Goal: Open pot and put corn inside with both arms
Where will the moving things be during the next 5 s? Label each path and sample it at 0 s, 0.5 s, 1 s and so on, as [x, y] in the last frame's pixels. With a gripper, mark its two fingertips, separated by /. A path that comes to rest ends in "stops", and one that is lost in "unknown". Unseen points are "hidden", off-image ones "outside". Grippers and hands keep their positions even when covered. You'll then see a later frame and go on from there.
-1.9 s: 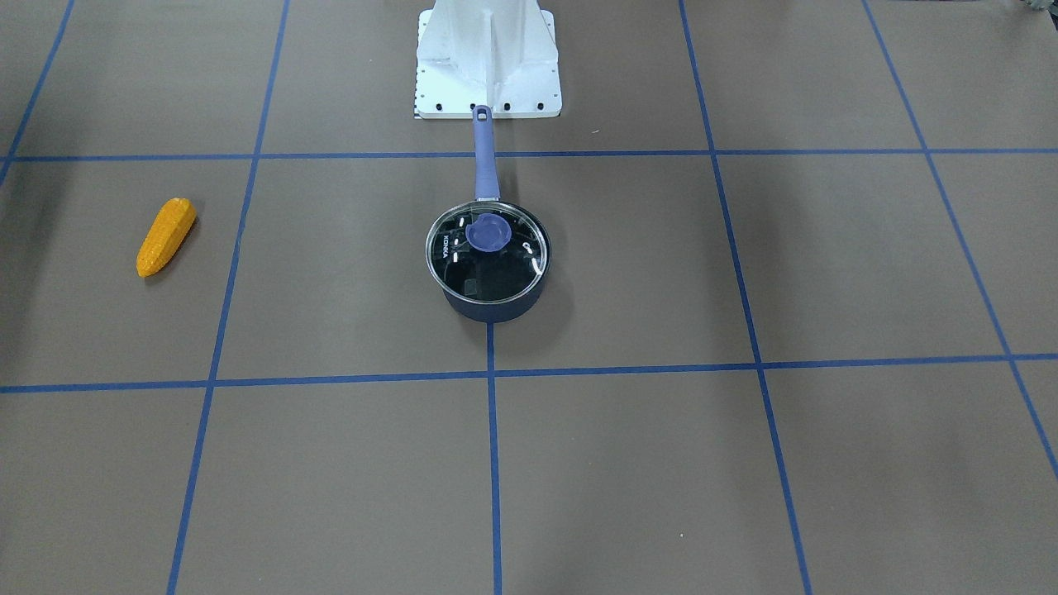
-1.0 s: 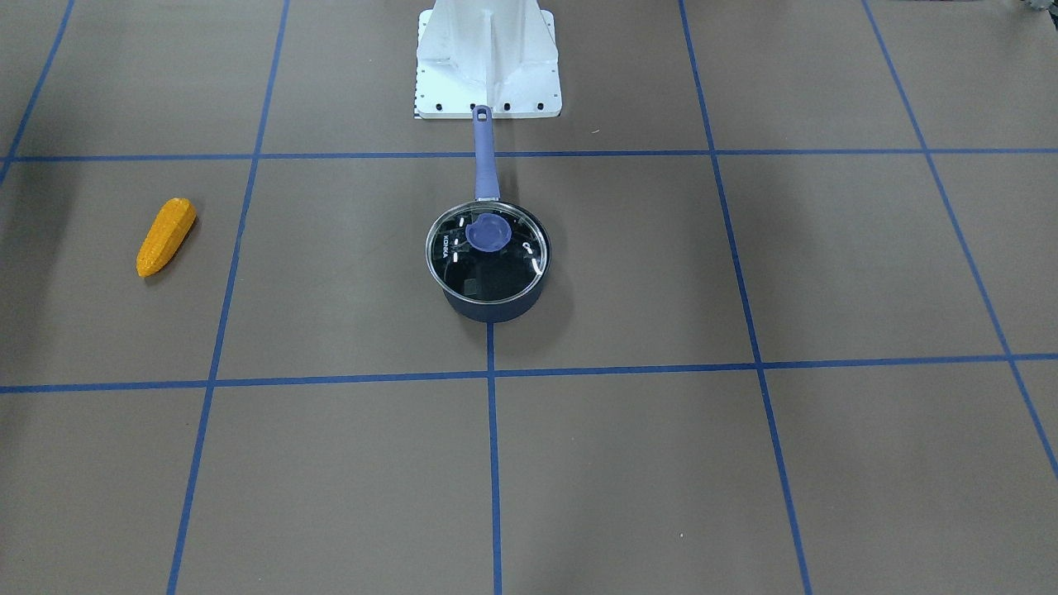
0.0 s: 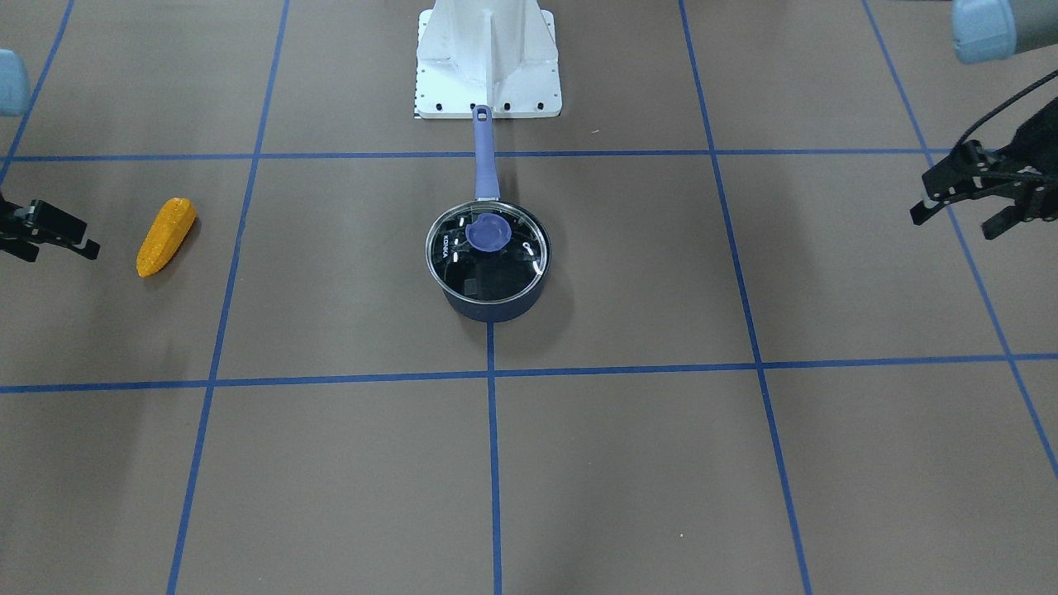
yellow corn cob: [165, 236] [165, 236] [165, 236] [165, 236] [165, 236] [164, 237] [153, 242] [143, 247] [133, 251] [140, 256] [147, 260]
robot's left gripper: [973, 231]/[907, 217] [821, 210]/[756, 203] [702, 190]/[636, 187] [616, 180]/[549, 179] [583, 186]/[517, 186] [565, 200]/[499, 201] [548, 218]/[484, 218] [532, 226]/[468, 226] [517, 236]/[455, 236] [513, 239]/[458, 239] [504, 237]/[461, 236]
robot's right gripper: [110, 254]/[54, 256] [165, 244]/[109, 245] [166, 221]/[109, 221] [181, 220]/[124, 219] [187, 229]/[131, 227] [182, 232]/[146, 231] [177, 239]/[152, 238] [156, 244]/[131, 243] [148, 247]/[123, 246] stops

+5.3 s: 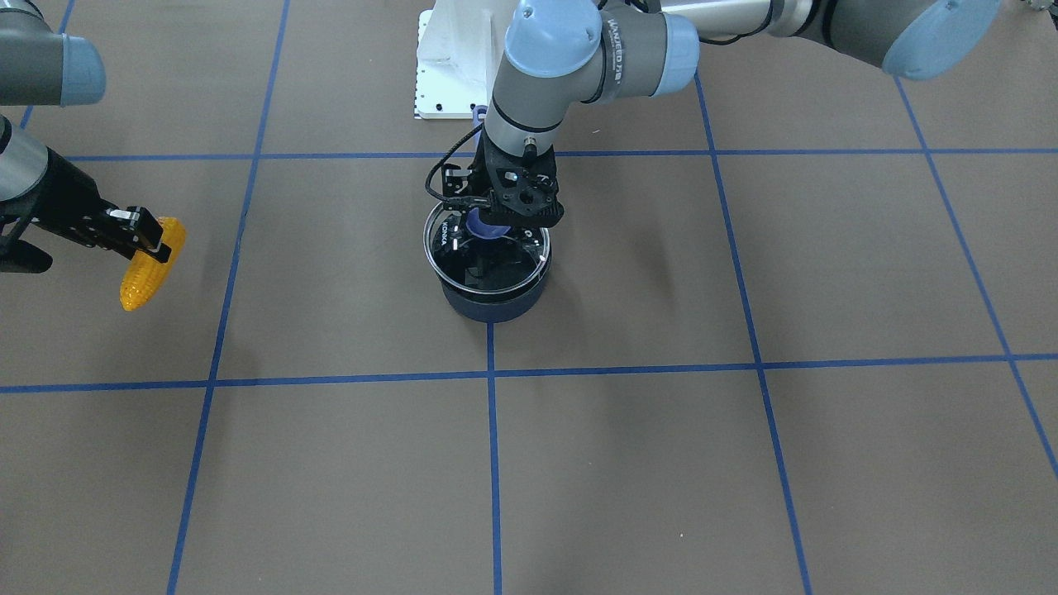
yellow corn cob: [152, 263] [274, 260] [347, 253] [415, 247] [471, 242] [472, 246] [472, 249] [475, 254] [481, 261] [486, 268] [496, 269]
glass lid with blue knob: [486, 245] [604, 246] [690, 254] [773, 264] [842, 271] [847, 270] [852, 270] [853, 270] [848, 271] stops
robot's left gripper: [504, 228]/[460, 226] [618, 233]/[575, 226] [754, 252]/[712, 241] [838, 258]/[797, 245] [867, 264]/[829, 251] [878, 258]/[841, 244] [878, 263]/[841, 250] [878, 265]/[841, 252] [879, 264]/[836, 250] [877, 252]/[826, 231] [924, 253]/[871, 231]
robot's right gripper: [169, 259]/[144, 258] [292, 259]/[268, 255] [398, 237]/[373, 232] [467, 220]/[442, 215] [492, 240]/[466, 234] [490, 253]/[465, 246] [492, 252]/[467, 246] [497, 247]/[472, 241] [500, 245]/[476, 240] [512, 251]/[467, 241] [453, 275]/[389, 268]

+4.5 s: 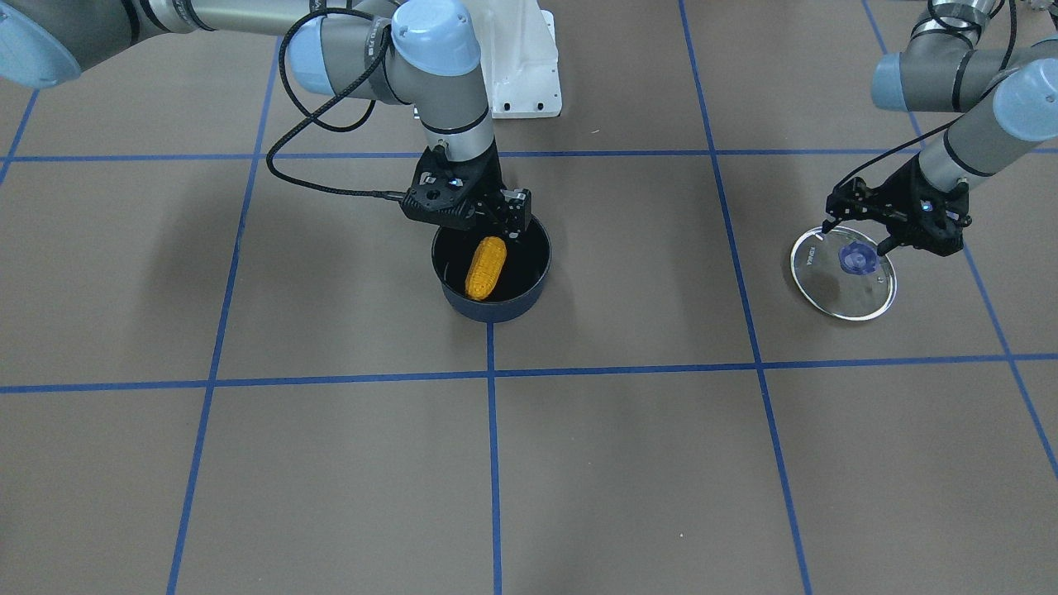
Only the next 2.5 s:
robot's left gripper: [877, 252]/[826, 231] [926, 253]/[873, 231] [1014, 251]/[956, 226] outside/[1017, 221] outside outside
robot's right gripper: [512, 251]/[466, 242] [449, 276]/[385, 269] [304, 303]/[235, 307] [94, 311]/[18, 327] outside outside

